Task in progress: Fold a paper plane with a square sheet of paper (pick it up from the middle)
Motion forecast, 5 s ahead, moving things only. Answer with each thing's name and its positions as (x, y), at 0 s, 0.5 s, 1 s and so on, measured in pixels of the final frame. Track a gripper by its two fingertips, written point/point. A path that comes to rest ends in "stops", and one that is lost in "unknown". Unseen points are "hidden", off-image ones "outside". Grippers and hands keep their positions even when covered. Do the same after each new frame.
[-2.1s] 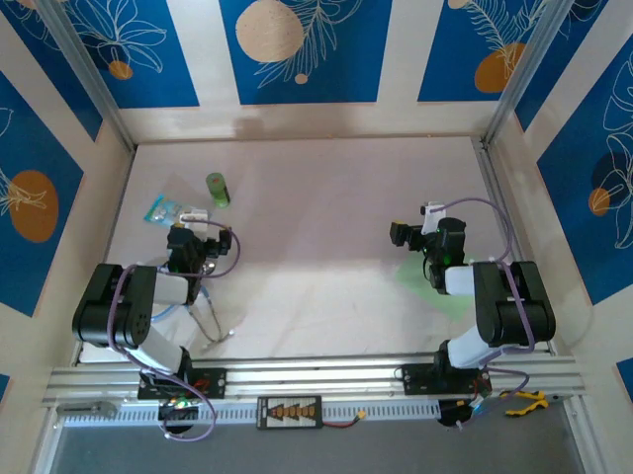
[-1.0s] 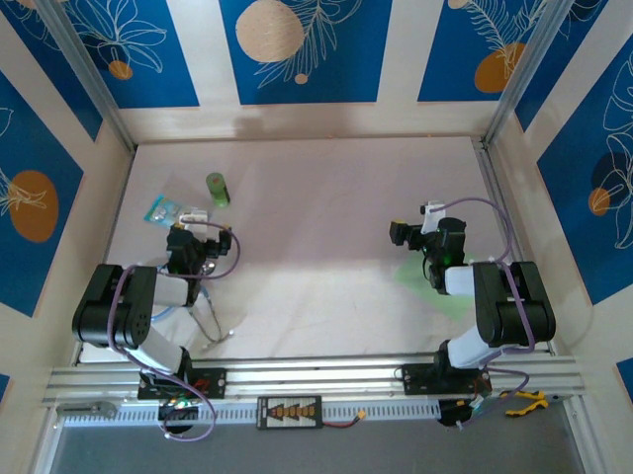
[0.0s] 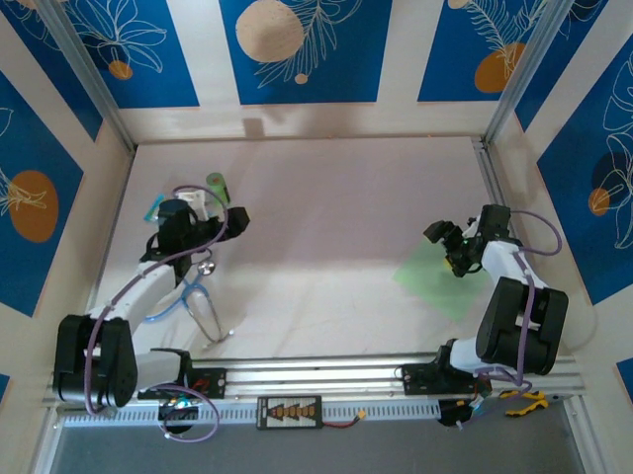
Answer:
green square paper sheet: (444, 276) (439, 274) (410, 271) (367, 269) (348, 274) (346, 274) (327, 277) (322, 278) (321, 278) (321, 278) (316, 277)
robot's left gripper: (220, 219)/(246, 213) (262, 230)/(289, 231) (248, 230)/(278, 231) (224, 222)/(258, 223) (209, 225)/(244, 224) (212, 228)/(247, 227) (212, 228)/(247, 226) (238, 227)/(262, 225) (293, 262)/(316, 261) (312, 273)/(336, 273) (305, 279)/(329, 280)
robot's right gripper: (428, 237)/(445, 260) (421, 252)/(442, 274) (389, 247)/(414, 262) (339, 259)/(367, 267) (332, 249)/(356, 255) (338, 262)/(361, 270) (319, 265)/(342, 275) (317, 252)/(338, 267) (364, 256)/(383, 275) (368, 260)/(387, 279) (367, 261)/(387, 280)

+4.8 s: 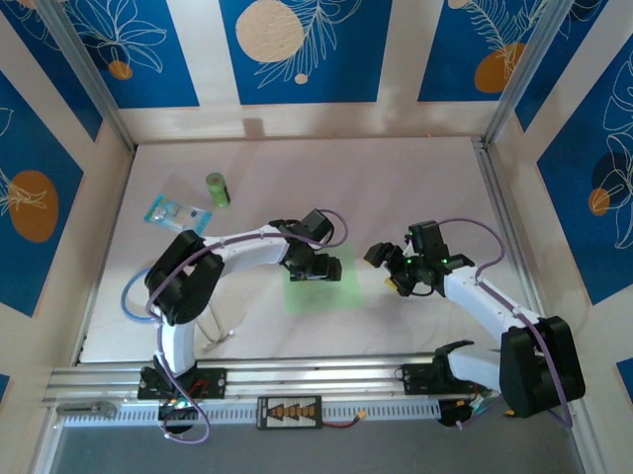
green square paper sheet: (321, 278) (307, 276) (305, 275) (304, 275) (304, 275) (304, 275) (303, 275) (302, 275) (301, 274) (301, 273) (308, 267)
robot's left gripper: (309, 278)/(333, 278) (294, 276)/(319, 279) (286, 265)/(312, 266) (288, 265)/(317, 267) (288, 268)/(318, 271) (287, 270)/(316, 273) (287, 271)/(316, 273) (288, 270)/(315, 273) (289, 270)/(310, 272) (292, 269)/(307, 270) (298, 262)/(308, 263)
robot's right gripper: (368, 261)/(387, 280) (364, 260)/(384, 279) (351, 259)/(374, 274) (353, 261)/(377, 275) (357, 261)/(381, 277) stops

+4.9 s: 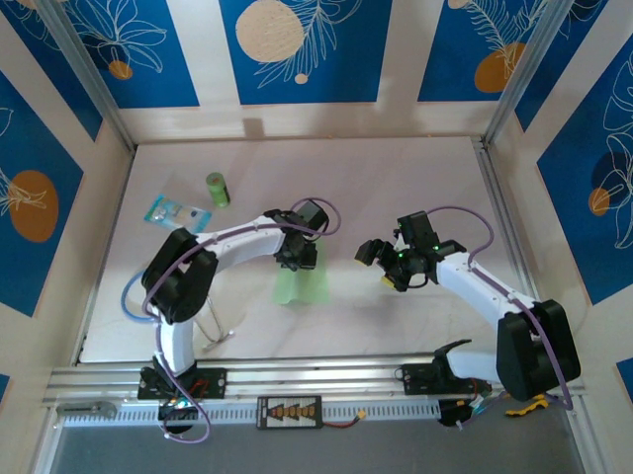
green square paper sheet: (302, 270) (331, 259) (340, 262) (336, 268) (330, 270) (326, 270) stops
robot's left gripper: (296, 264)/(307, 265) (322, 251)/(332, 250) (332, 254)/(340, 250) (322, 265)/(333, 260) (311, 265)/(327, 260) (307, 265)/(322, 262) stops

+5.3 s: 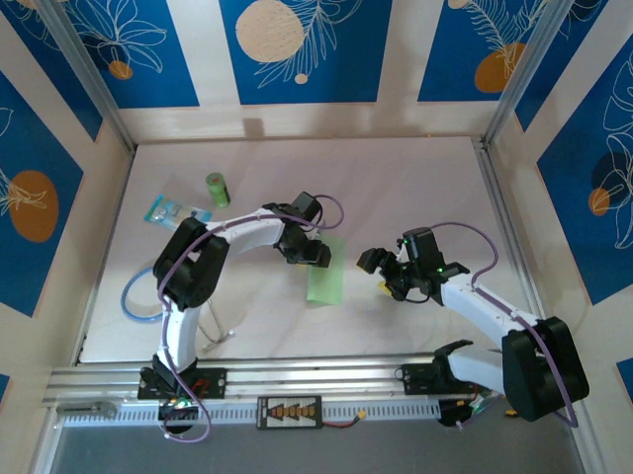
robot's left gripper: (306, 263)/(323, 265) (306, 263)/(323, 266) (306, 263)/(323, 266) (306, 263)/(323, 266) (306, 263)/(323, 266) (306, 263)/(323, 266) (306, 263)/(323, 266) (296, 254)/(315, 255) (317, 245)/(317, 244) (318, 260)/(318, 260) (309, 268)/(309, 268)
robot's right gripper: (360, 265)/(380, 284) (360, 267)/(380, 285) (359, 267)/(378, 285) (357, 268)/(375, 285) (352, 273)/(352, 273) (337, 268)/(338, 268) stops

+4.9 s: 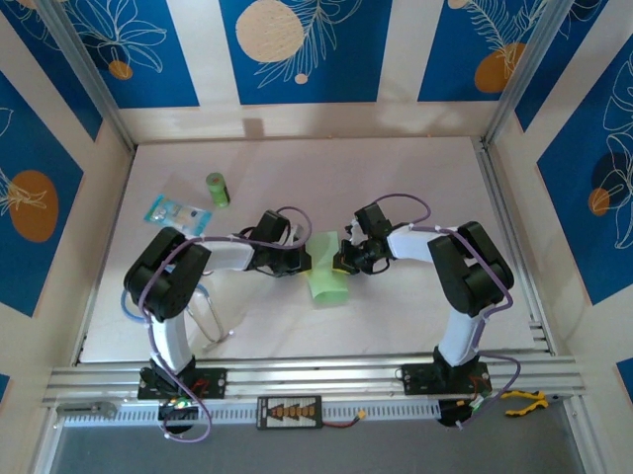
robot's left gripper: (311, 268)/(311, 268) (322, 270)/(322, 270) (316, 284)/(316, 284) (321, 279)/(321, 279) (317, 294)/(317, 294) (318, 290)/(318, 290) (315, 302)/(315, 302) (314, 301)/(314, 301) (318, 260)/(318, 260) (318, 266)/(318, 266) (318, 266)/(318, 266)

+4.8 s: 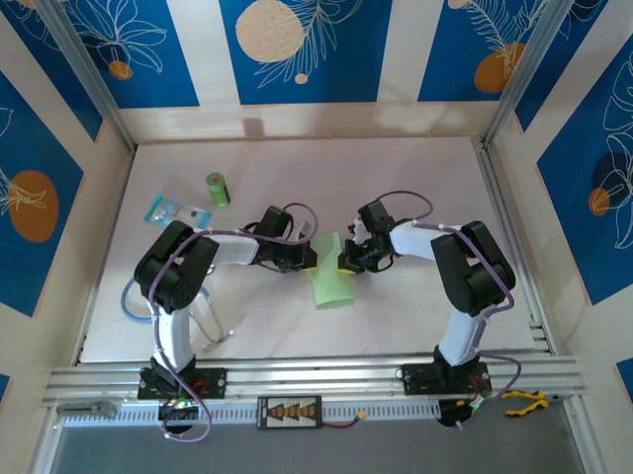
robot's left gripper: (318, 266)/(318, 266) (318, 266)/(318, 266) (317, 265)/(317, 265) (315, 255)/(316, 254) (313, 249)/(314, 249) (312, 245)/(312, 245) (310, 239)/(310, 239) (306, 234)/(306, 234) (305, 226)/(306, 225) (316, 270)/(317, 270) (310, 276)/(312, 275)

